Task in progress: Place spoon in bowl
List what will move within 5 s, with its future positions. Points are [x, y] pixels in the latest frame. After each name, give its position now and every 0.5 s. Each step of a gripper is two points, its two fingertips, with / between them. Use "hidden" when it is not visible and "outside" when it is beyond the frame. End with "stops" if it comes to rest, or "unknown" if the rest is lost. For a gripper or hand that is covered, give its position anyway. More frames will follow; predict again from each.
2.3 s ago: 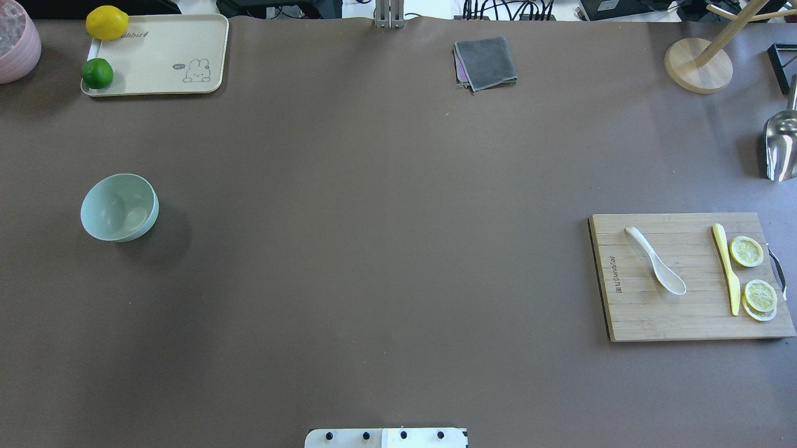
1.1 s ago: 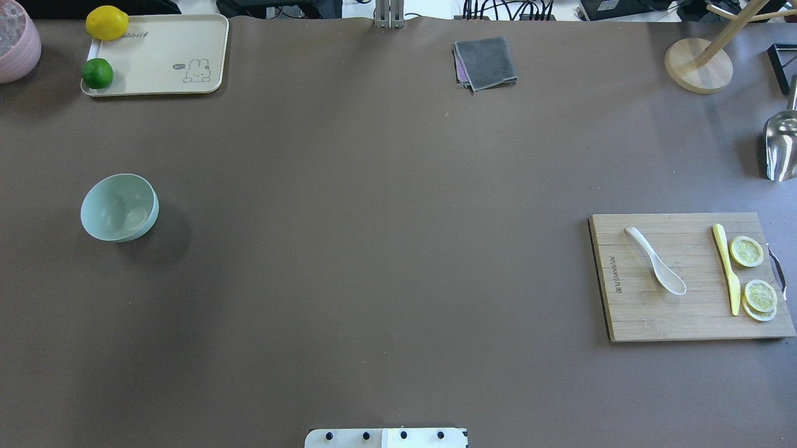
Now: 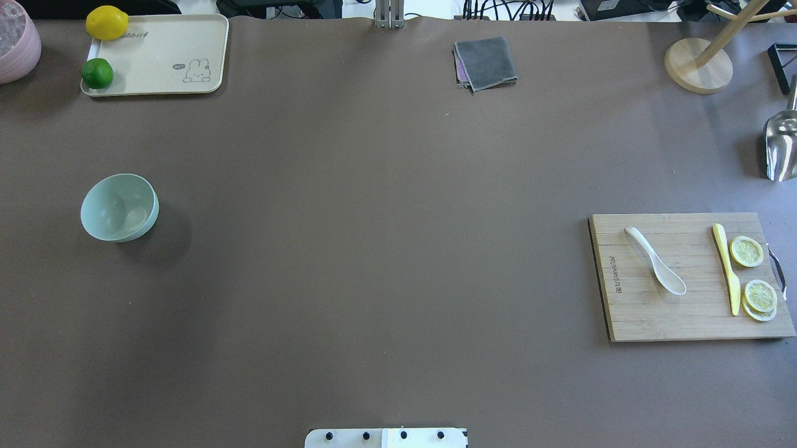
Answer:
light green bowl: [120, 208] [120, 208] [120, 208] [120, 208] [120, 208] [120, 208] [120, 208] [121, 208] [141, 195] [217, 177] [295, 189]
robot's left gripper: outside outside outside outside outside/[20, 179] [37, 176]/[74, 187] [69, 183]/[101, 193] [93, 191]/[105, 195] [108, 188]/[109, 189] [184, 175]/[186, 174] [274, 190]/[276, 190]
robot's right gripper: outside outside outside outside outside [764, 211]/[795, 196] [750, 212]/[781, 197] [746, 212]/[776, 196] [736, 206]/[768, 192] [708, 196]/[745, 186] [669, 205]/[708, 194]

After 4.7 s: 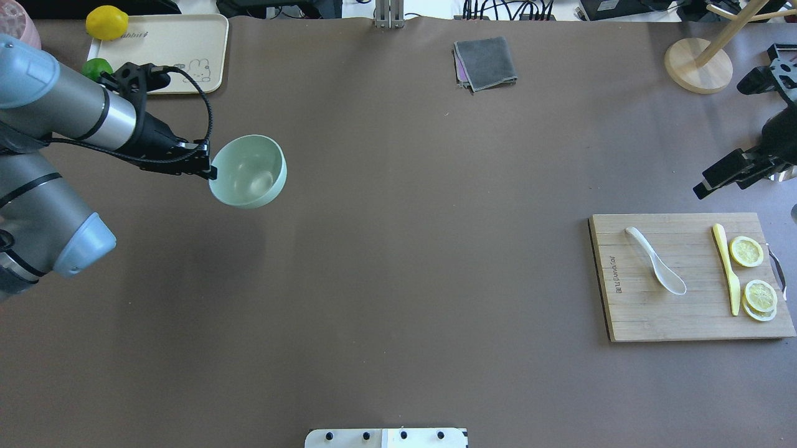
light green bowl: [248, 171] [320, 199] [363, 221] [376, 232] [380, 236] [379, 238] [377, 244] stops
white ceramic spoon: [659, 264] [659, 264] [659, 264] [659, 264] [659, 264] [659, 264] [638, 256] [575, 237] [468, 222] [410, 232] [392, 235]
robot's left gripper: [217, 176]/[218, 176] [296, 199]/[297, 199] [325, 224]/[327, 224] [340, 234]/[342, 234] [343, 239]/[345, 238] [342, 239]/[346, 239] [319, 236]/[355, 233] [250, 223]/[297, 225] [166, 210]/[212, 219] [109, 208]/[153, 219] [105, 207]/[148, 219]
robot's right gripper: [696, 195]/[734, 185] [657, 214]/[694, 203] [640, 232]/[672, 218] [640, 236]/[663, 225] [634, 244]/[659, 232] [637, 248]/[650, 242] [632, 243]/[639, 240] [563, 216]/[571, 214] [465, 195]/[473, 198] [417, 205]/[425, 209] [404, 207]/[412, 211]

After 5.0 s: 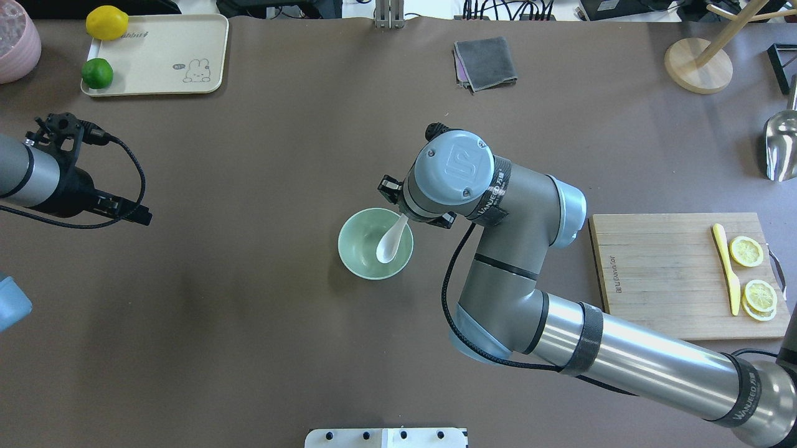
robot's left gripper: [105, 207]/[148, 219] [104, 207]/[147, 219] [69, 185]/[112, 196] outside/[2, 157] outside outside outside outside stops
robot's right gripper: [404, 207]/[412, 212] [398, 198]/[423, 212] [471, 180]/[517, 197] [633, 161]/[683, 162] [782, 168]/outside outside outside outside outside outside outside

